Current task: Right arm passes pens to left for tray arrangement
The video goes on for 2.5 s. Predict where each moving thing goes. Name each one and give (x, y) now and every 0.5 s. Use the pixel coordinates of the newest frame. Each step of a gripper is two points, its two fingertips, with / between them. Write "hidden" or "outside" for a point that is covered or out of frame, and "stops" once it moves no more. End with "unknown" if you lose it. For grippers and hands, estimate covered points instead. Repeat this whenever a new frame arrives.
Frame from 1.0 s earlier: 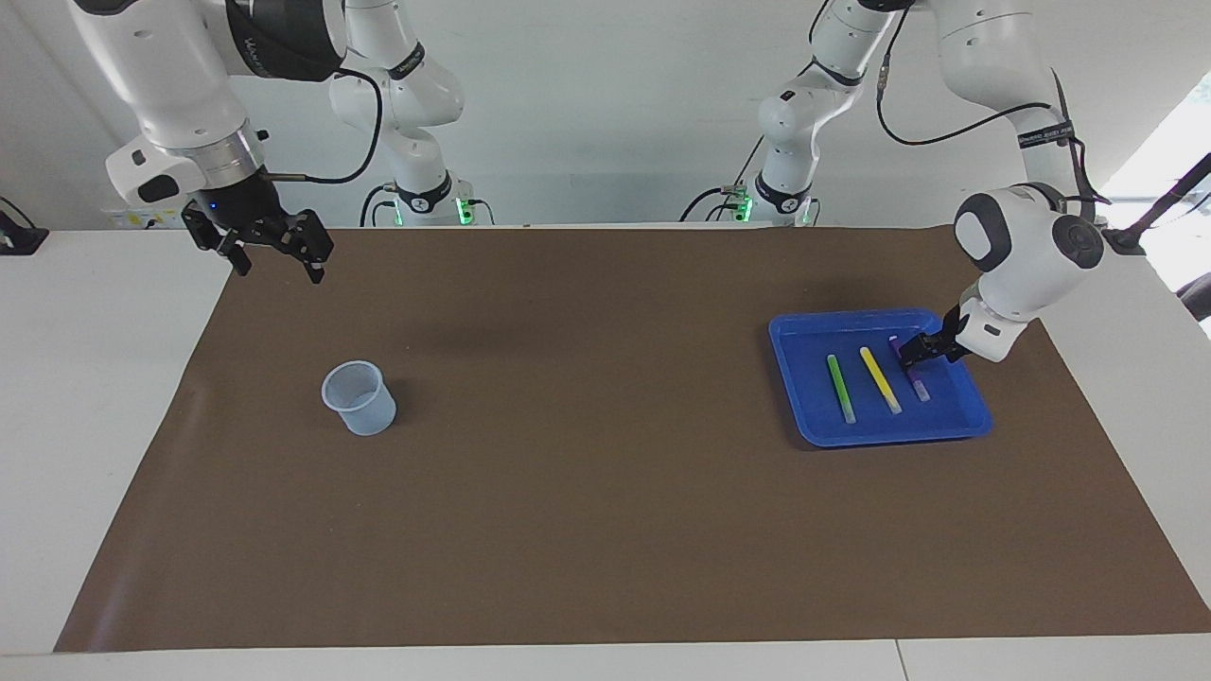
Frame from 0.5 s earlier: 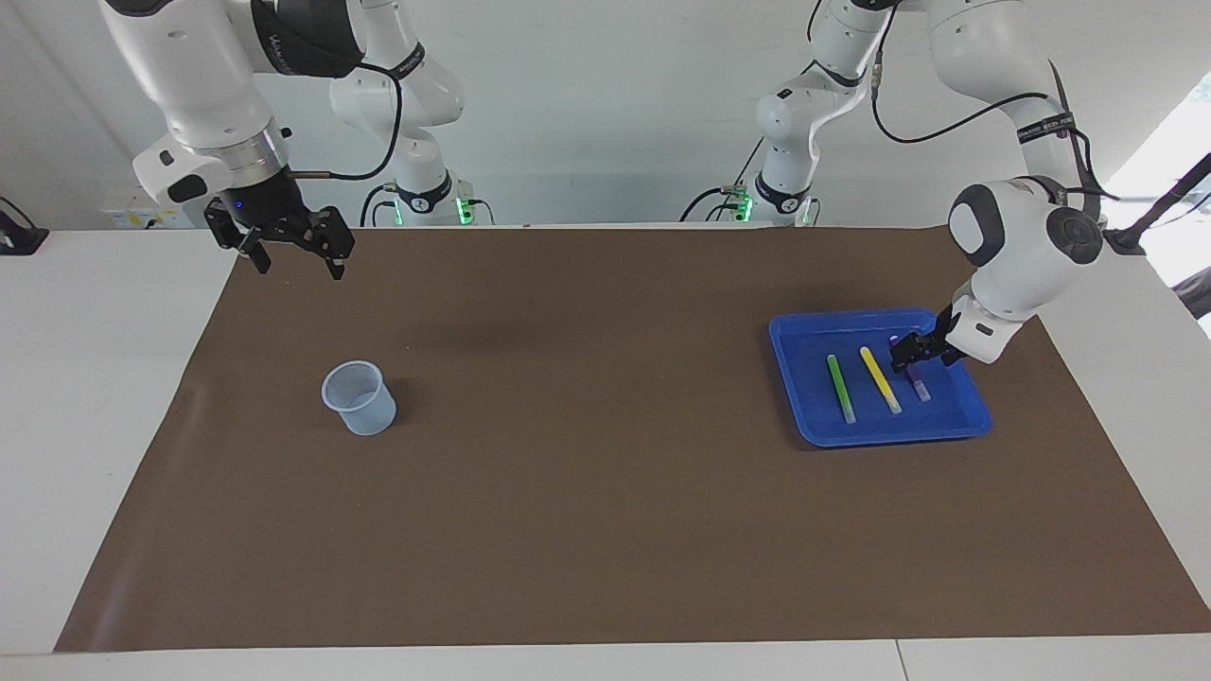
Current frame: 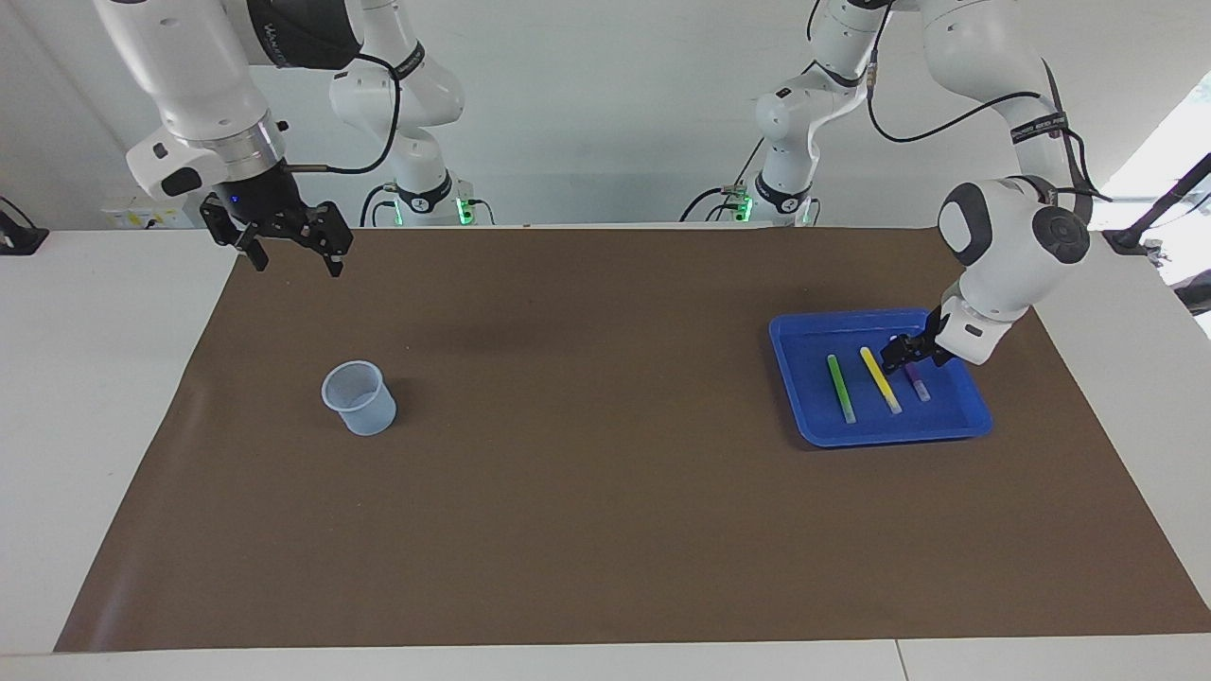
robot's left gripper: (891, 371)/(938, 362) (884, 348)/(935, 339) (896, 259)/(953, 249) (904, 248)/(961, 241) (899, 252)/(955, 245) (906, 242)/(963, 235)

